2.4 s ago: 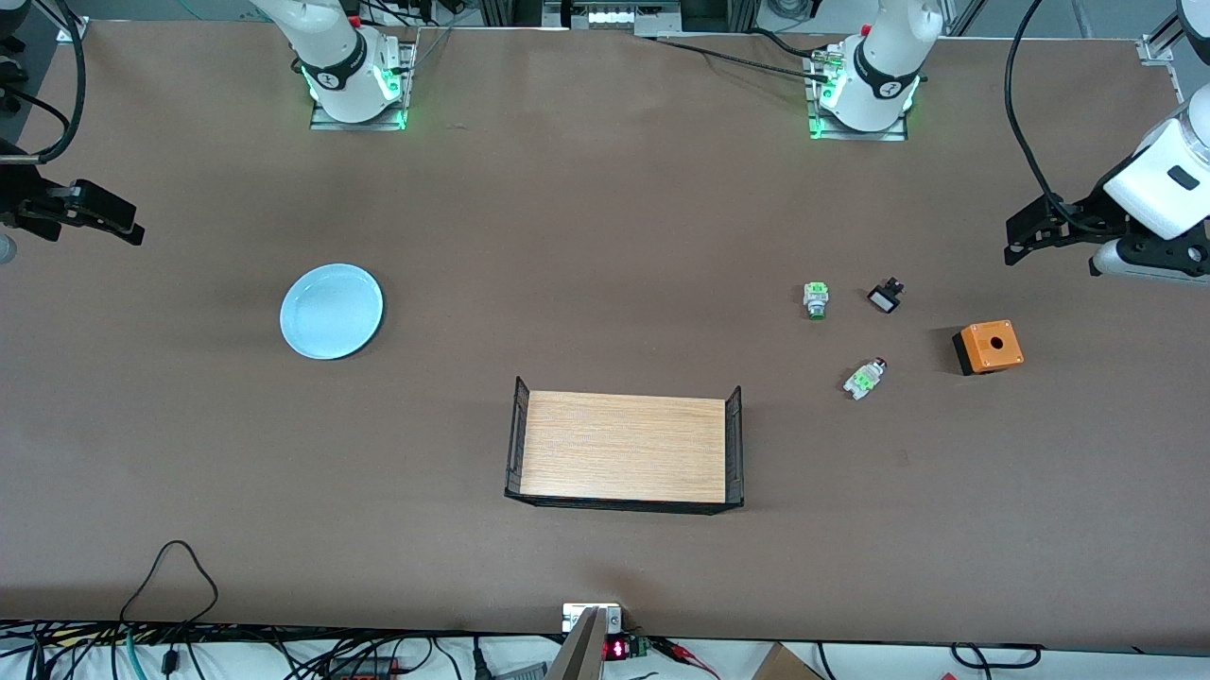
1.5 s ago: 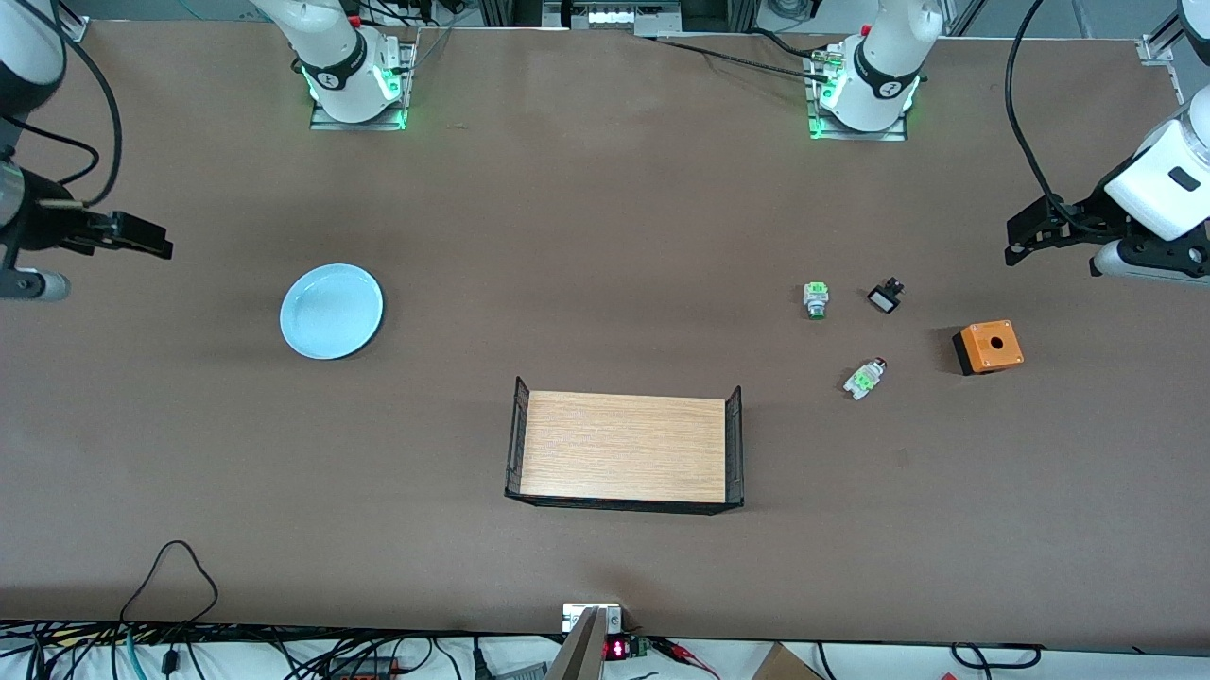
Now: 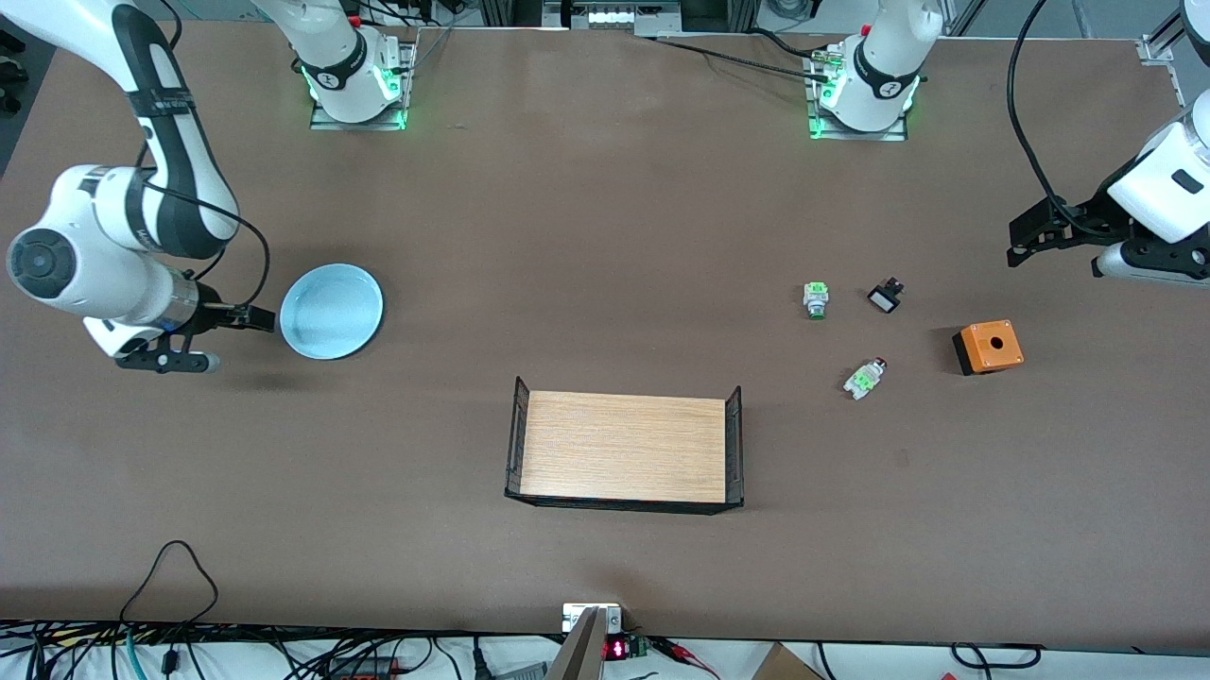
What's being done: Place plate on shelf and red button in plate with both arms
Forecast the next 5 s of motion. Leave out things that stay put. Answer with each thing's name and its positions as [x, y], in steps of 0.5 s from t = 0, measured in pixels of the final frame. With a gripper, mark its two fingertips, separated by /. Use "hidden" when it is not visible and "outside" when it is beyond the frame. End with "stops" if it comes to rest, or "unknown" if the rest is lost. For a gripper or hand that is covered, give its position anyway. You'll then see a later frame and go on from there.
light blue plate: [331, 312] [331, 312] [331, 312] [335, 312] [339, 311] [343, 309] [347, 308] [395, 309] [456, 304] [502, 313] [546, 334]
robot's right gripper: [214, 323]/[267, 326] [248, 315]/[296, 318] [268, 312]/[311, 315] [283, 313]/[313, 315] [299, 310]/[301, 310] [299, 312]/[301, 312] [289, 300]/[291, 300] [328, 285]/[329, 286] [415, 259]/[417, 260] [451, 264]/[453, 266] [505, 285]/[506, 286]

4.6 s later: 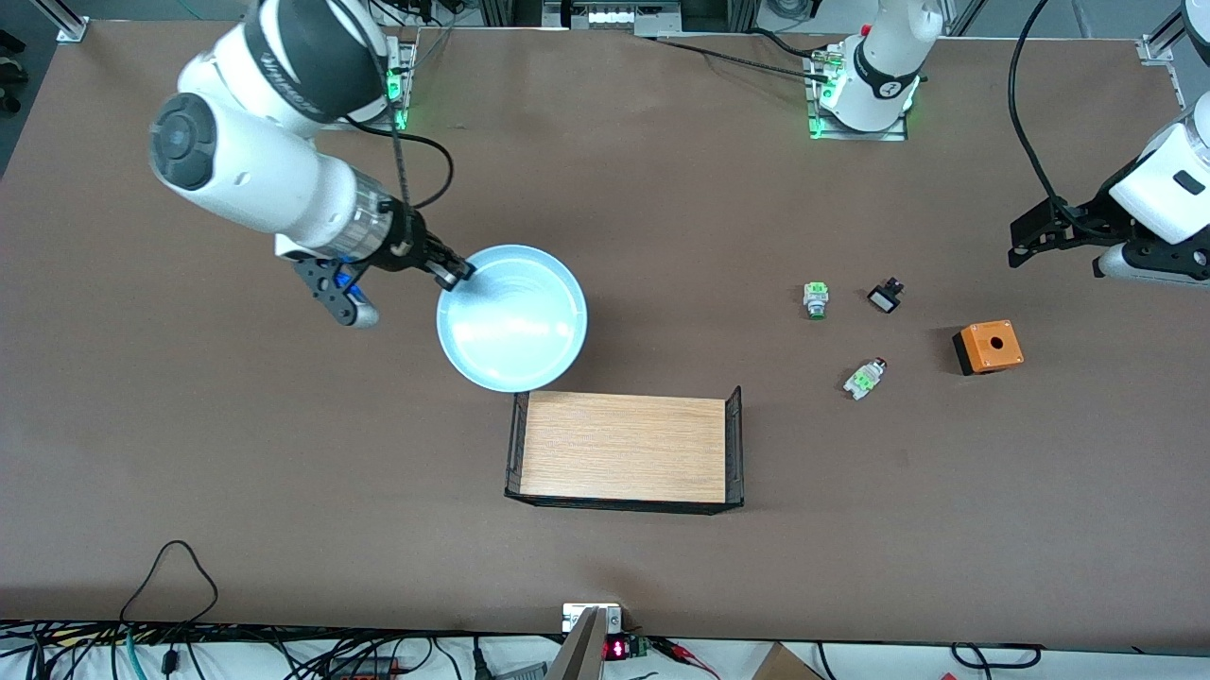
light blue plate: [512, 317] [558, 341] [579, 373] [600, 405] [607, 418] [614, 426] stops
robot's left gripper: [1013, 261]/[1091, 270] [1013, 261]/[1091, 270] [1013, 261]/[1091, 270] [1013, 261]/[1091, 270] [1013, 261]/[1091, 270] [1013, 261]/[1091, 270] [1013, 261]/[1091, 270] [1013, 261]/[1091, 270] [1013, 261]/[1091, 270] [1008, 259]/[1085, 268] [991, 251]/[1062, 262]
robot's right gripper: [468, 272]/[470, 273] [518, 293]/[519, 294] [553, 331]/[555, 332] [562, 355]/[562, 356] [569, 366]/[570, 368] [577, 378]/[578, 379] [577, 385]/[578, 387] [580, 387]/[581, 389] [584, 386]/[585, 387] [562, 384]/[582, 403] [520, 340]/[561, 377]

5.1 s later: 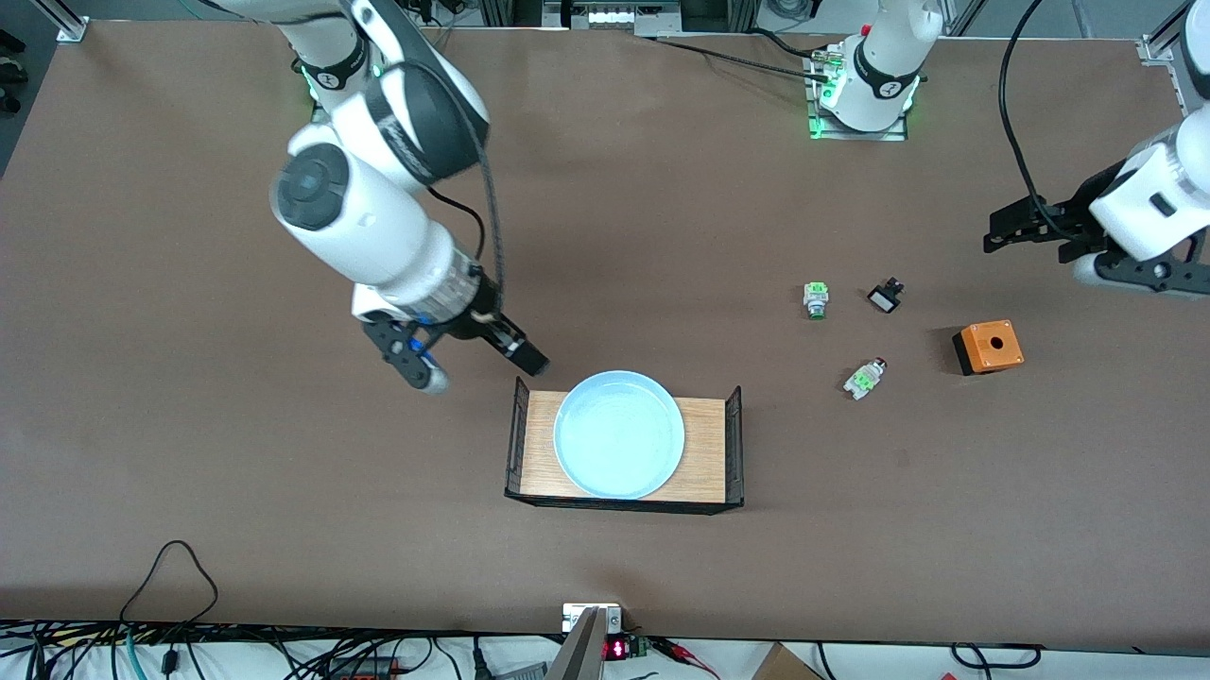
robot's left gripper: [988, 246]/[1057, 256] [927, 296]/[986, 306] [873, 346]/[923, 370] [856, 355]/[902, 382] [842, 358]/[884, 388] [839, 358]/[878, 390] [840, 360]/[873, 388] [848, 369]/[865, 383] [861, 367]/[882, 382] [779, 324]/[807, 333] [672, 336]/[700, 344]
robot's right gripper: [499, 327]/[540, 366] [377, 284]/[427, 318] [236, 290]/[301, 311] [133, 294]/[203, 307] [97, 278]/[172, 283] [109, 241]/[182, 244] [110, 236]/[183, 239] [105, 234]/[178, 236] stops

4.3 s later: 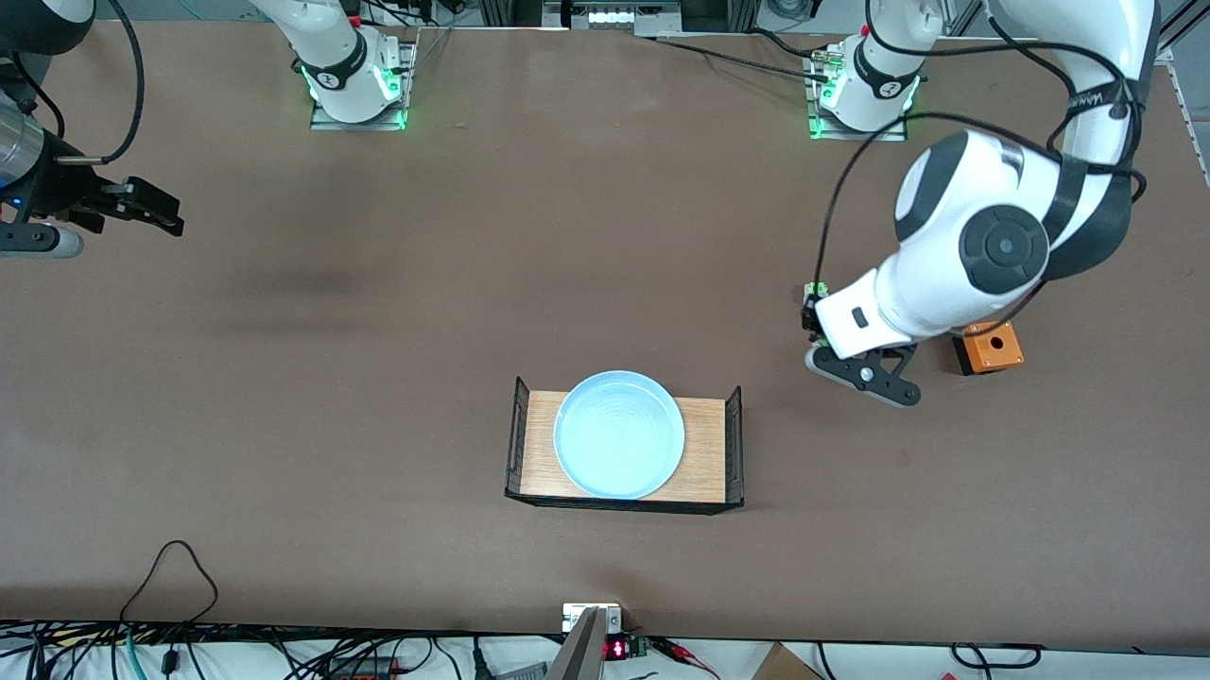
red button with white-green body: hidden hidden [647, 406] [636, 424] [644, 440] stops
robot's left gripper: [813, 336]/[839, 347] [723, 324]/[752, 330] [636, 380]/[663, 388] [615, 423]/[641, 433] [625, 437]/[650, 447] [626, 438]/[664, 453] [639, 424]/[699, 446] [715, 317]/[783, 331] [842, 294]/[915, 300] [898, 254]/[970, 269] [995, 216]/[1074, 230]
robot's right gripper: [104, 227]/[177, 229] [103, 227]/[176, 230] [102, 227]/[175, 230] [101, 227]/[174, 230] [100, 228]/[173, 231] [96, 229]/[169, 232] [93, 228]/[166, 233] [87, 229]/[159, 234] stops

